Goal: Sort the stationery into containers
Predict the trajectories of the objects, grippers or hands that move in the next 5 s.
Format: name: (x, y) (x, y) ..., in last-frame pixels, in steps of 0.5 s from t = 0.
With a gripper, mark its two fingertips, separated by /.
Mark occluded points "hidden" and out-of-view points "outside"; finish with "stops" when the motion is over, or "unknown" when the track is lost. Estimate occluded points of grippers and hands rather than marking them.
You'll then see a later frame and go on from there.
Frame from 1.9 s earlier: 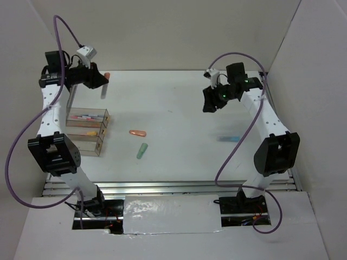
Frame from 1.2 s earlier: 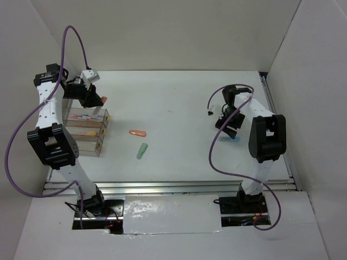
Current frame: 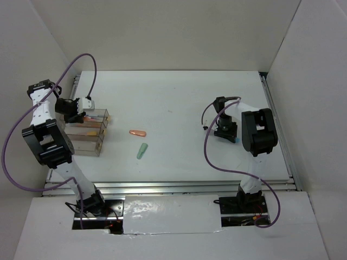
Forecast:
orange-capped highlighter: (80, 120) (83, 126) (86, 127) stops
blue highlighter: (228, 139) (224, 139) (209, 131) (189, 126) (172, 133) (161, 139) (160, 141) (128, 130) (92, 126) (82, 129) (83, 132)
robot's left gripper: (83, 119)/(83, 121) (84, 124)/(83, 127) (86, 119)/(84, 128) (126, 113)/(124, 124) (157, 133)/(152, 141) (161, 137)/(155, 144) (159, 139)/(157, 142) (131, 133)/(129, 136) (82, 122)/(81, 125) (77, 123)/(77, 126) (83, 112)/(82, 119)
robot's right gripper: (234, 142)/(235, 139) (229, 143)/(230, 139) (218, 141)/(219, 137) (189, 135)/(190, 132) (168, 145)/(168, 144) (162, 148)/(162, 147) (162, 149)/(162, 148) (167, 139)/(169, 137) (176, 132)/(179, 132) stops

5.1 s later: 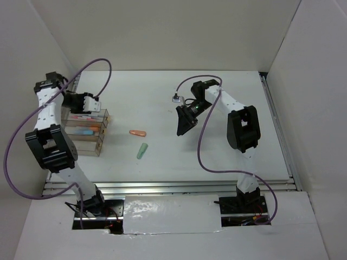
orange correction tape: (138, 133) (138, 133) (138, 133) (137, 132) (134, 130) hidden (79, 138) (88, 141) (89, 145) hidden hidden
robot's left gripper: (91, 104)/(90, 111) (137, 111)/(133, 120) (144, 126)/(140, 135) (142, 130)/(140, 136) (133, 126)/(131, 130) (82, 128)/(82, 133) (77, 135)/(76, 142) (93, 110)/(94, 120) (132, 138)/(140, 150) (134, 141)/(145, 149) (136, 145)/(144, 151)
robot's right gripper: (177, 135)/(181, 134) (180, 141)/(184, 141) (183, 140)/(187, 140) (184, 142)/(188, 142) (184, 142)/(188, 141) (183, 143)/(187, 142) (183, 144)/(187, 144) (184, 143)/(188, 143) (207, 132)/(217, 133) (211, 131)/(221, 133) (211, 131)/(221, 133)

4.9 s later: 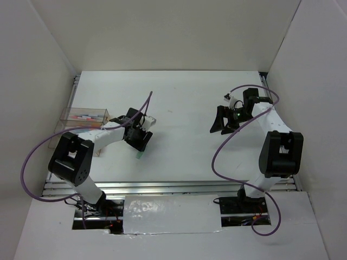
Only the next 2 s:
green correction tape: (142, 151) (140, 150) hidden hidden (86, 149)
robot's left gripper: (135, 144)/(144, 150) (141, 149)/(144, 151) (120, 122)/(122, 123) (86, 134)/(86, 136) (85, 138)/(85, 145)
robot's right gripper: (211, 131)/(221, 133) (210, 132)/(220, 134) (210, 132)/(219, 134) (204, 134)/(214, 135) (203, 134)/(213, 136)

